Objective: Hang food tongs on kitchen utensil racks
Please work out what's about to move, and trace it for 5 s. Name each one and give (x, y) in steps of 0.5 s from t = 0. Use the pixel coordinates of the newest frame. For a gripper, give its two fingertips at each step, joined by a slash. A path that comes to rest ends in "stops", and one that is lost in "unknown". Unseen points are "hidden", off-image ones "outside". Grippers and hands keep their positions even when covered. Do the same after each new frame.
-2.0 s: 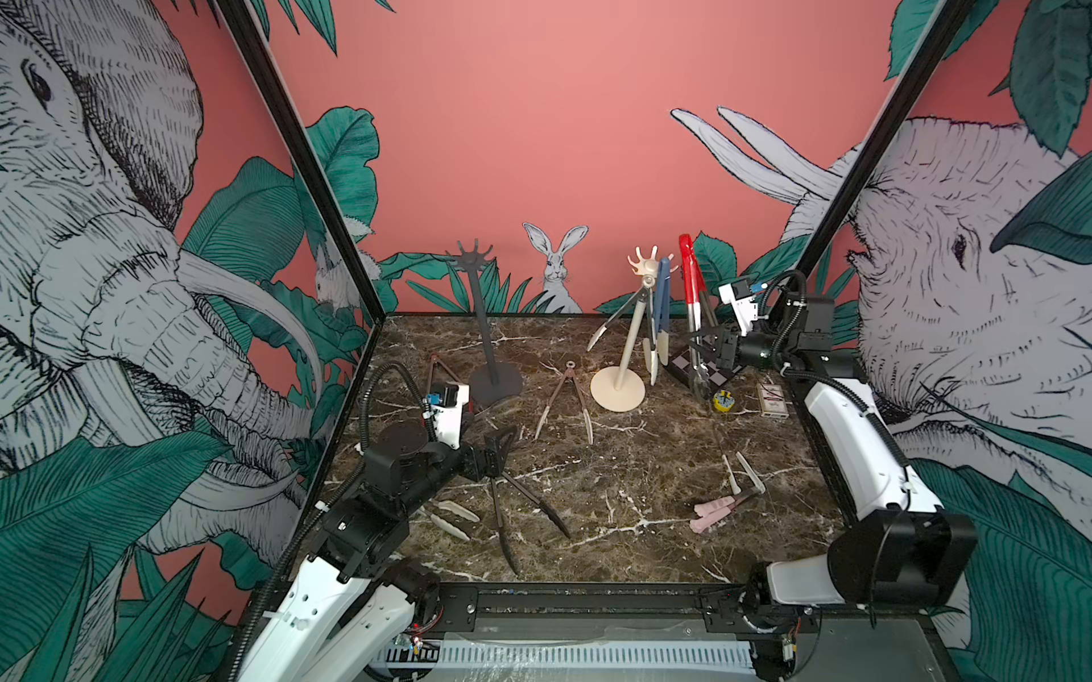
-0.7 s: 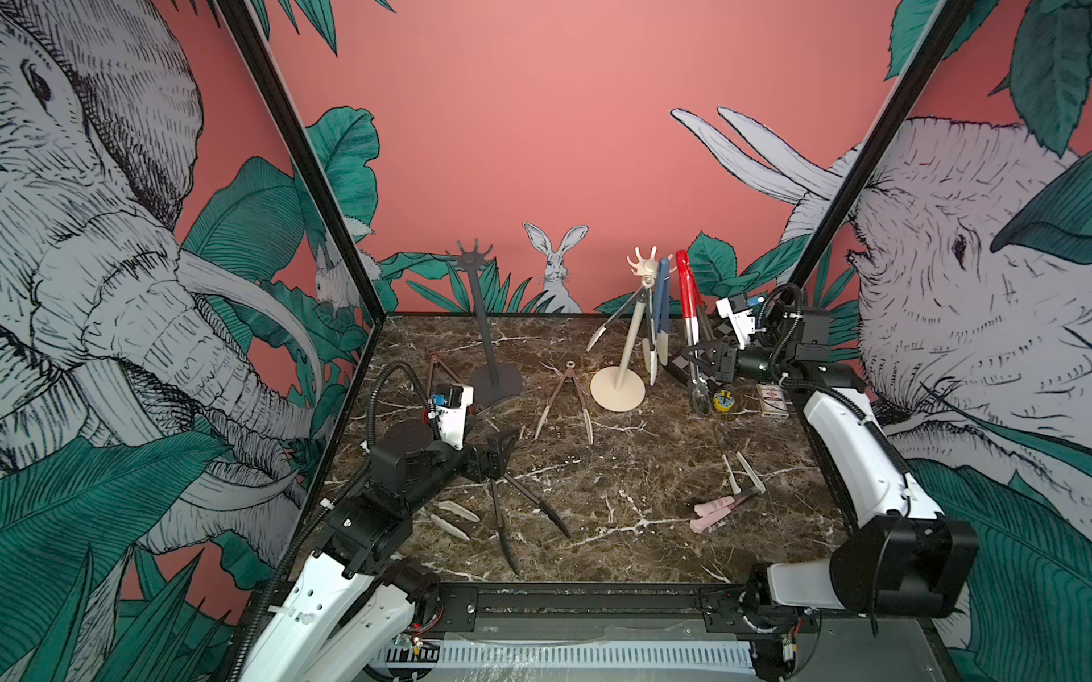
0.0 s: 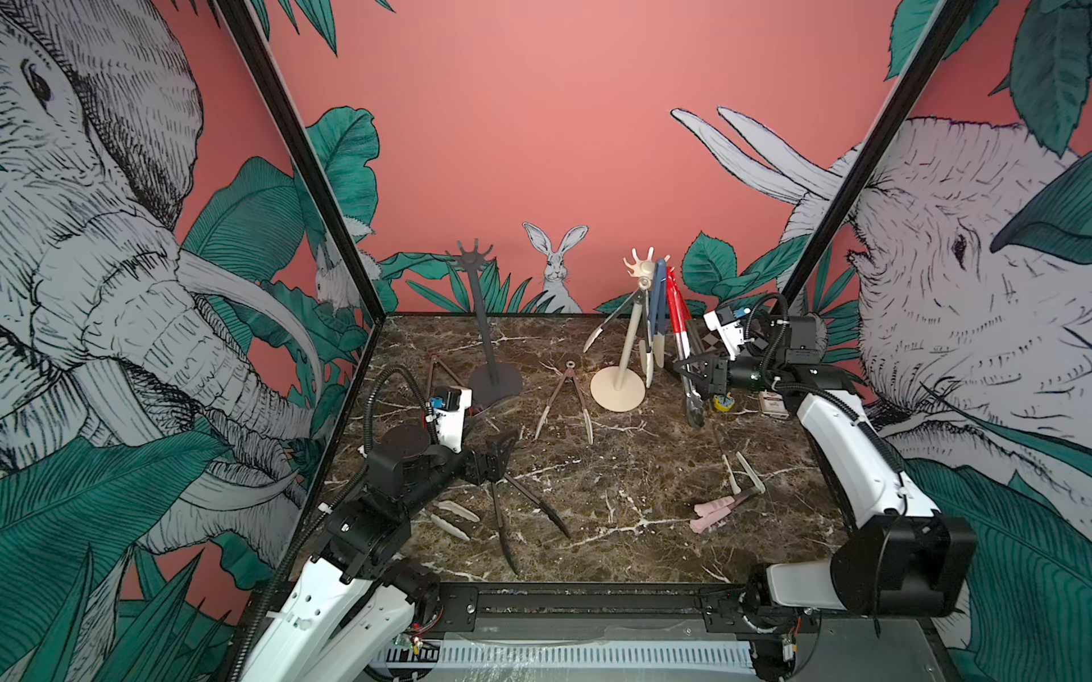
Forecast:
red-handled tongs: (682, 346) (679, 346) (669, 329) stops
black-tipped steel tongs: (517, 517) (517, 517) (517, 517) (517, 517) (517, 517) (517, 517) (517, 517) (517, 517) (517, 517) (515, 510) (516, 472)
robot's left gripper: (479, 421)/(517, 433) (479, 421)/(517, 433) (482, 421)/(520, 432) (488, 422)/(527, 429) (485, 455)/(522, 451) (479, 497)/(511, 487) (488, 515)/(512, 509) (490, 516)/(505, 513) (496, 516)/(501, 515) (495, 508)/(498, 507) (494, 468)/(497, 468)
robot's right gripper: (674, 367)/(674, 366) (671, 369)/(674, 368) (684, 349)/(704, 342) (707, 344)/(735, 337) (672, 391)/(697, 383) (638, 410)/(662, 403) stops

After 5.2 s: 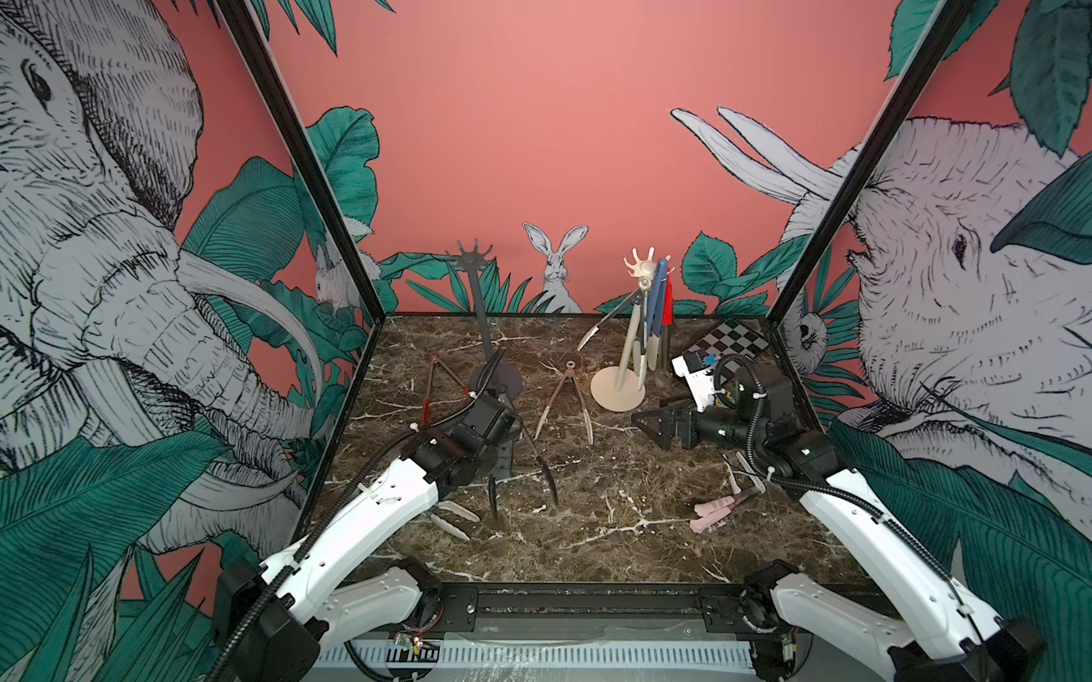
black-tipped steel tongs: (517, 457) (524, 409) (537, 387) (553, 373) (568, 358) (580, 349) (588, 347) (595, 344) stops
robot's left gripper: (494, 452)/(497, 453) (502, 404)/(505, 405) (515, 382)/(518, 383) (534, 345)/(537, 347) (554, 340)/(556, 342) (568, 338)/(570, 340) (578, 332)/(580, 334) (585, 334)/(587, 336) stops

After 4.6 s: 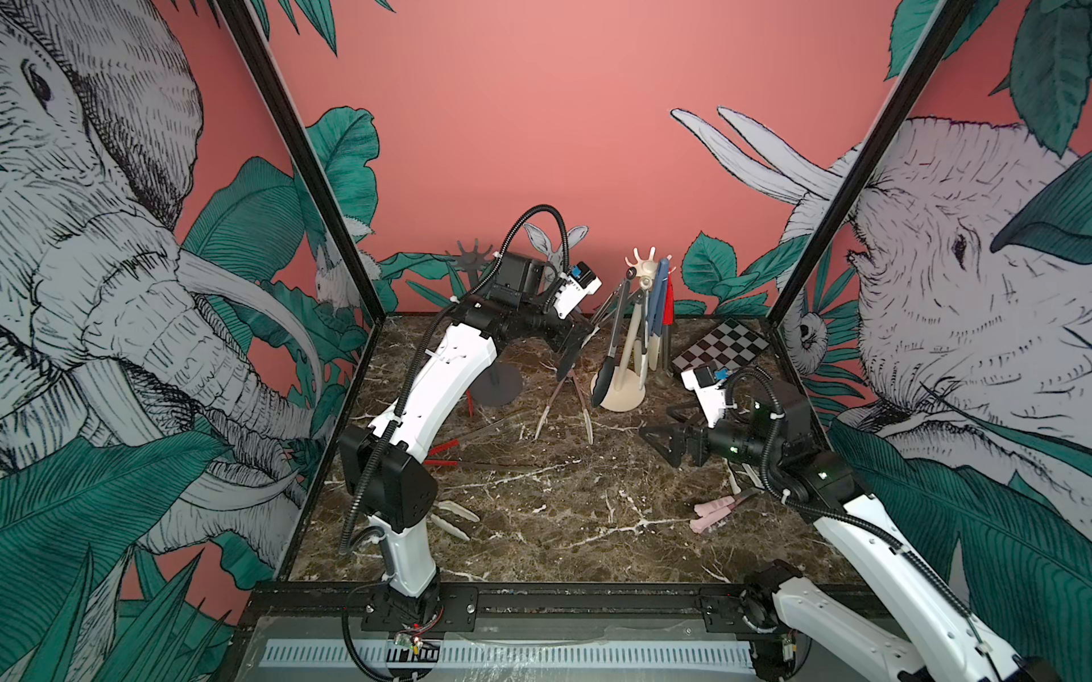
black-tipped steel tongs: (602, 339) (602, 341) (611, 338) (623, 331) stops
robot's left gripper: (590, 327)/(591, 328) (590, 330)/(592, 332) (582, 322)/(597, 336) (549, 312)/(582, 332) (530, 342)/(561, 353) (534, 377)/(554, 382) (539, 383)/(554, 387) (542, 392)/(555, 395) (547, 392)/(555, 394) (550, 399)/(558, 401) (553, 400)/(556, 401)
robot's right gripper: (640, 432)/(663, 413) (640, 432)/(663, 413) (642, 431)/(664, 413) (642, 429)/(666, 412) (638, 427)/(662, 414) (637, 425)/(662, 413) (638, 423)/(664, 412) (636, 422)/(662, 413) (634, 416)/(660, 407) stops

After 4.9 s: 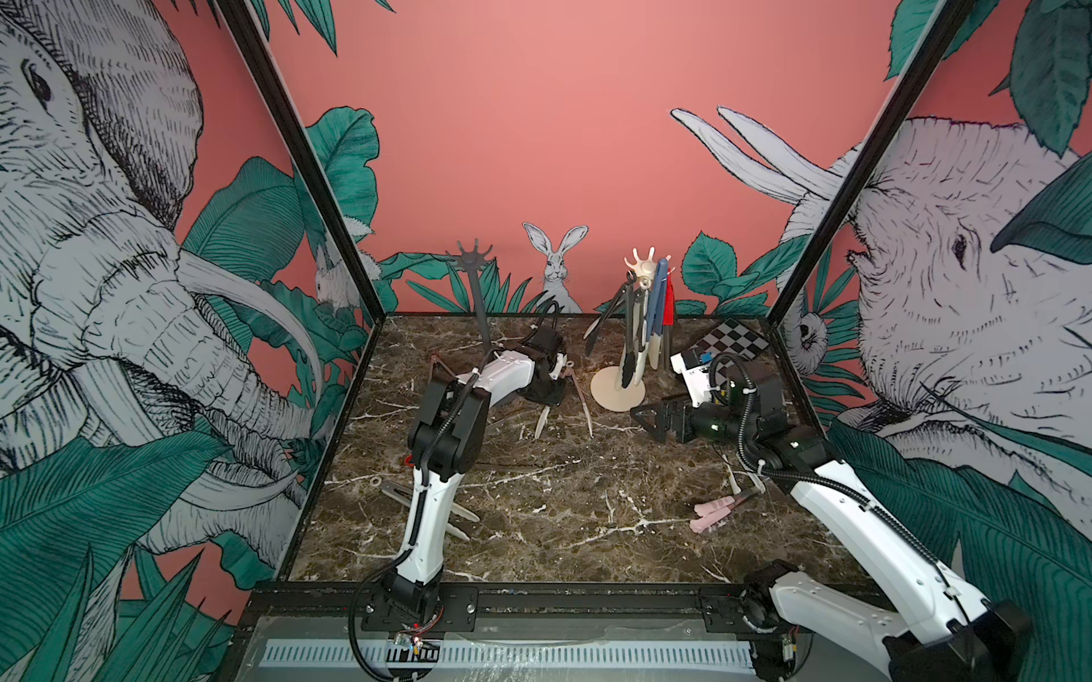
cream tongs: (567, 399) (559, 385) (551, 372) (543, 358) (545, 341) (546, 314) (553, 305) (558, 315) (560, 328) (557, 340) (566, 348)
robot's left gripper: (553, 401)/(556, 401) (544, 400)/(546, 401) (539, 372)/(541, 373) (530, 350)/(532, 351) (534, 333)/(536, 335) (541, 302)/(542, 304) (554, 292)/(555, 294) (567, 300)/(567, 303) (562, 316)/(563, 318) (555, 327)/(556, 329) (571, 336)/(572, 338)

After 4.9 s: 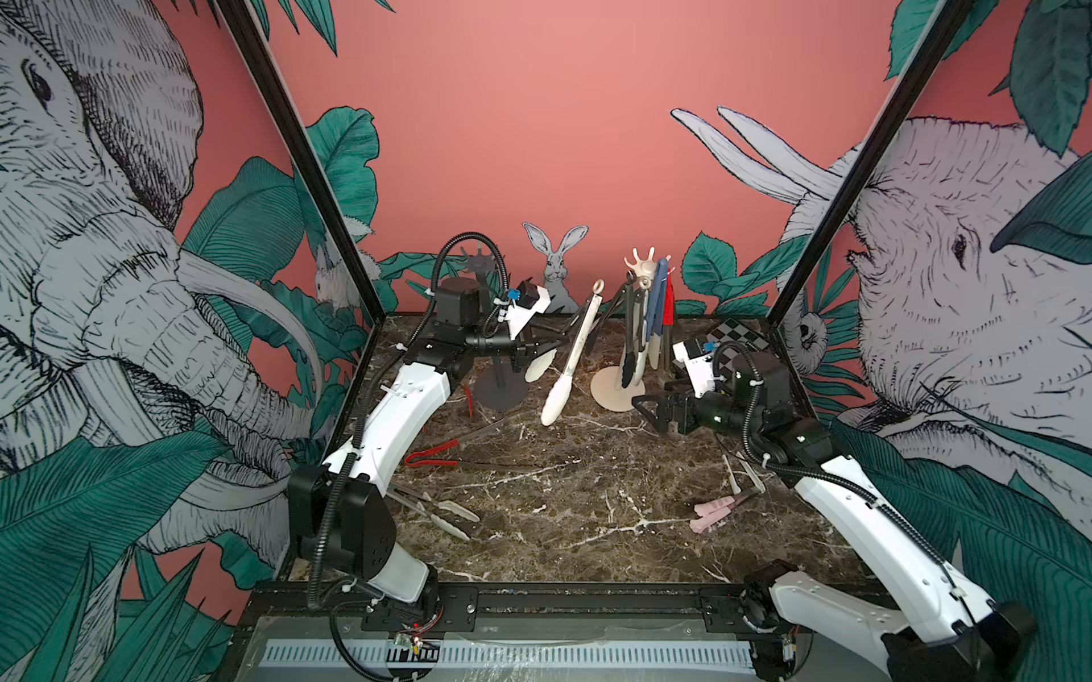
cream tongs: (565, 351) (572, 337) (579, 323) (583, 320) (587, 319) (590, 319) (590, 319) (590, 320) (580, 320) (558, 305) (544, 298)
robot's left gripper: (566, 336)/(567, 339) (578, 320)/(578, 322) (581, 309)/(581, 311) (583, 311)/(584, 313) (590, 311)/(590, 313) (592, 310)/(592, 312) (593, 311)/(593, 313) (592, 309)/(593, 311) (581, 314)/(582, 316) (562, 294)/(563, 296) (544, 287)/(545, 289)

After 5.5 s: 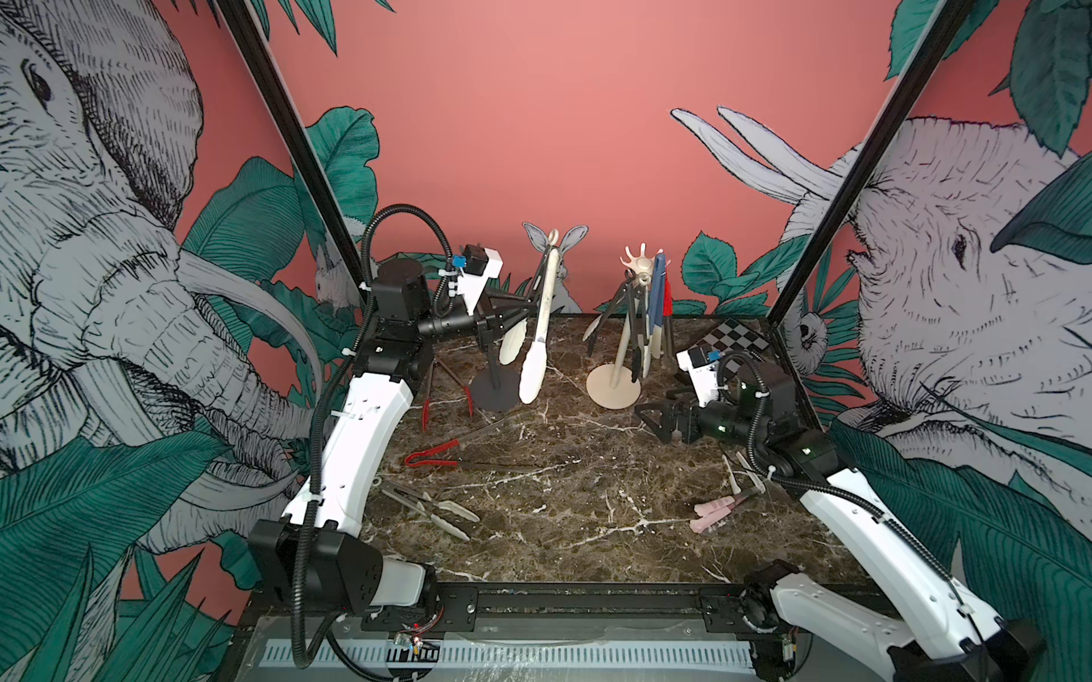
cream tongs: (534, 315) (574, 315) (582, 314) (583, 312) (584, 310) (584, 312) (575, 297) (534, 310) (532, 356) (531, 402) (567, 375)
robot's left gripper: (533, 304)/(535, 307) (582, 313)/(582, 315) (594, 302)/(595, 304) (588, 300)/(588, 301) (590, 304)/(590, 306) (588, 304)/(589, 306) (579, 285)/(580, 287) (533, 295)/(535, 298) (506, 334)/(509, 337) (525, 390)/(527, 392) (563, 359)/(564, 362)
robot's right gripper: (635, 409)/(662, 396) (634, 408)/(661, 394) (640, 409)/(667, 394) (640, 408)/(668, 394) (640, 408)/(667, 394) (640, 409)/(668, 395) (638, 410)/(664, 397) (627, 409)/(650, 399) (564, 435)/(587, 424) (574, 419)/(604, 404) (631, 379)/(665, 374)

